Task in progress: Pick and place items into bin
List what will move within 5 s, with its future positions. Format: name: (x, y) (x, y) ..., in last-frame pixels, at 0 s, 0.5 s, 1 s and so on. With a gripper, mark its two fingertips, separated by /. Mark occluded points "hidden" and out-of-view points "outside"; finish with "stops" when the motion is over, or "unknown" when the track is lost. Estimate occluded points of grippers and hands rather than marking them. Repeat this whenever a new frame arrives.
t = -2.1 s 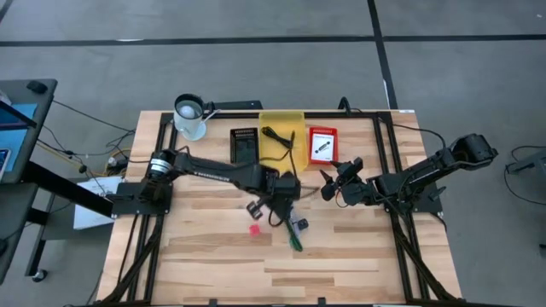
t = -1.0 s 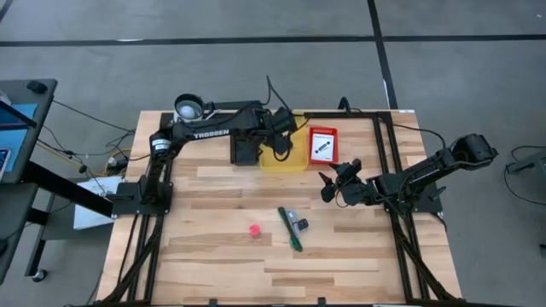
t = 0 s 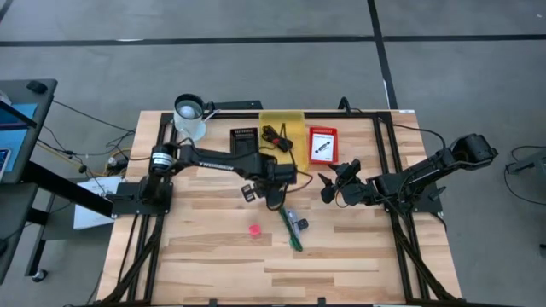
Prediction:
green cable bundle: (290, 229) (290, 229) (290, 229) (290, 229) (290, 230) (291, 230) (291, 230) (289, 227) (282, 221) (292, 183) (288, 132)
robot's left gripper: (277, 187)/(269, 191) (282, 206)/(274, 210) (282, 209)/(275, 213) (284, 209)/(277, 213) (286, 209)/(279, 213) (285, 210)/(277, 214) (283, 213)/(276, 217) (278, 210)/(277, 211) (267, 203)/(267, 203) (276, 170)/(276, 170) (274, 124)/(274, 124)
robot's right gripper: (318, 174)/(327, 165) (318, 174)/(327, 166) (318, 175)/(326, 166) (318, 175)/(326, 166) (318, 175)/(326, 166) (318, 175)/(326, 166) (317, 175)/(326, 167) (317, 175)/(326, 167) (317, 175)/(326, 167) (316, 178)/(324, 170) (316, 185)/(323, 175)

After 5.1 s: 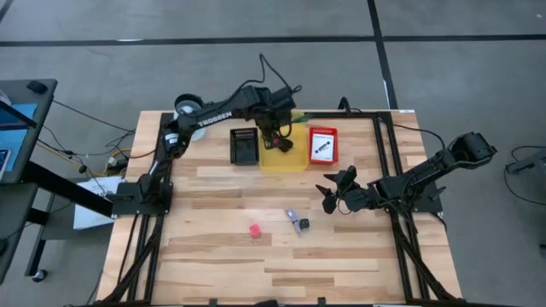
green cable bundle: (287, 122) (279, 148) (280, 150) (281, 153) stops
robot's left gripper: (272, 129)/(272, 129) (264, 142)/(265, 144) (271, 138)/(271, 140) (277, 180)/(276, 182) (258, 182)/(258, 184) (256, 171)/(255, 173) (231, 155)/(232, 158) (225, 164)/(225, 167) stops
robot's right gripper: (316, 185)/(323, 176) (316, 186)/(323, 177) (316, 186)/(323, 177) (316, 186)/(323, 177) (311, 184)/(318, 176) (300, 184)/(305, 175) (294, 168)/(300, 160) (273, 177)/(276, 164) (283, 188)/(287, 176) (290, 204)/(296, 194) (288, 211)/(294, 201)

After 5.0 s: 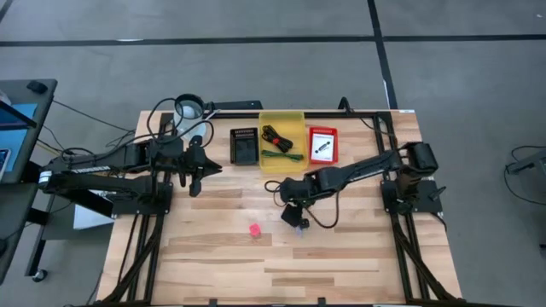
white cable bundle: (293, 222) (293, 222) (293, 222) hidden hidden hidden hidden (297, 135) stops
small black cube: (304, 224) (304, 224) (318, 216) (338, 206) stops
robot's right gripper: (288, 211)/(294, 201) (291, 217)/(296, 207) (294, 213)/(295, 212) (276, 185)/(277, 184) (276, 128)/(278, 125) (289, 133)/(296, 124) (323, 159)/(328, 146) (324, 164)/(332, 151) (335, 174)/(346, 163) (338, 191)/(348, 182) (334, 197)/(344, 188)

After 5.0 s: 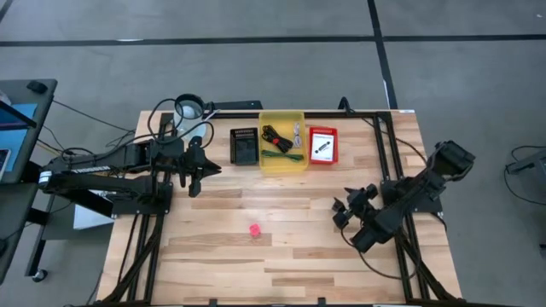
robot's right gripper: (334, 197)/(344, 188) (336, 200)/(345, 190) (340, 211)/(346, 199) (333, 208)/(339, 197) stops

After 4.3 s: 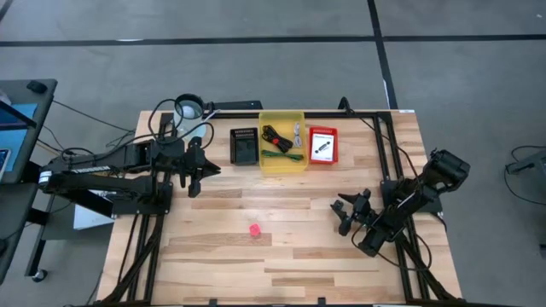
robot's left gripper: (221, 168)/(221, 171) (221, 168)/(221, 171) (221, 168)/(221, 171) (221, 168)/(221, 171) (221, 168)/(221, 171) (221, 168)/(221, 171) (221, 168)/(221, 171) (221, 168)/(221, 171) (220, 166)/(220, 169) (222, 165)/(222, 168) (242, 156)/(242, 159)

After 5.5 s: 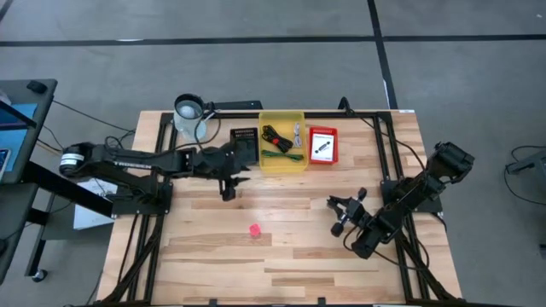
small black cube: (331, 203) (325, 195) (317, 183) (300, 182) (297, 184) stops
robot's left gripper: (250, 170)/(251, 177) (261, 180)/(259, 193) (268, 182)/(266, 196) (273, 179)/(270, 194) (280, 180)/(278, 194) (282, 174)/(282, 189) (290, 177)/(289, 192) (294, 178)/(293, 192) stops
robot's right gripper: (327, 199)/(329, 196) (321, 192)/(323, 189) (312, 180)/(314, 177) (296, 180)/(297, 176) (292, 183)/(293, 179) (292, 185)/(293, 181) (292, 184)/(292, 181) stops

